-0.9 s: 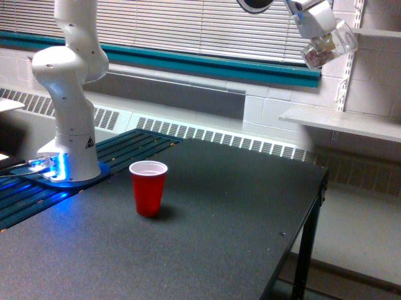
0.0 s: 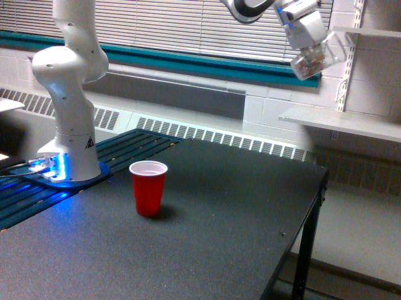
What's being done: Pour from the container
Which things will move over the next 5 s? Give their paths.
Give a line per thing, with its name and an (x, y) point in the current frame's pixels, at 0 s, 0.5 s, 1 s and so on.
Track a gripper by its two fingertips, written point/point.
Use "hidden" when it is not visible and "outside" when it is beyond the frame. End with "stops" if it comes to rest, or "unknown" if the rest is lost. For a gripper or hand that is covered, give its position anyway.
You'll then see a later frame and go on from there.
clear plastic container: (319, 56) (294, 71) (266, 82) (228, 97) (191, 111) (170, 110) (157, 107) (149, 107) (142, 109) (136, 111) (133, 114)
small pink and red pieces: (306, 67) (283, 81) (254, 93) (217, 106) (179, 120) (159, 119) (145, 115) (137, 115) (131, 116) (124, 117) (122, 119)
gripper: (317, 60)/(316, 60) (293, 77)/(292, 77) (264, 89)/(264, 89) (229, 99)/(229, 100) (190, 116)/(191, 116) (169, 117)/(170, 117) (157, 111)/(159, 112) (146, 110)/(148, 110) (141, 109)/(143, 109) (135, 114)/(136, 114) (130, 117)/(132, 117)

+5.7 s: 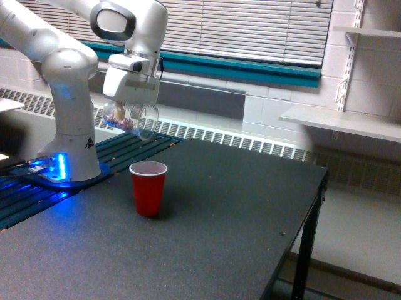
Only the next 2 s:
small pink and red pieces: (118, 122) (117, 124) (116, 126) (123, 131) (137, 139)
gripper: (130, 120)/(131, 120) (127, 122)/(128, 122) (124, 124)/(126, 124) stops

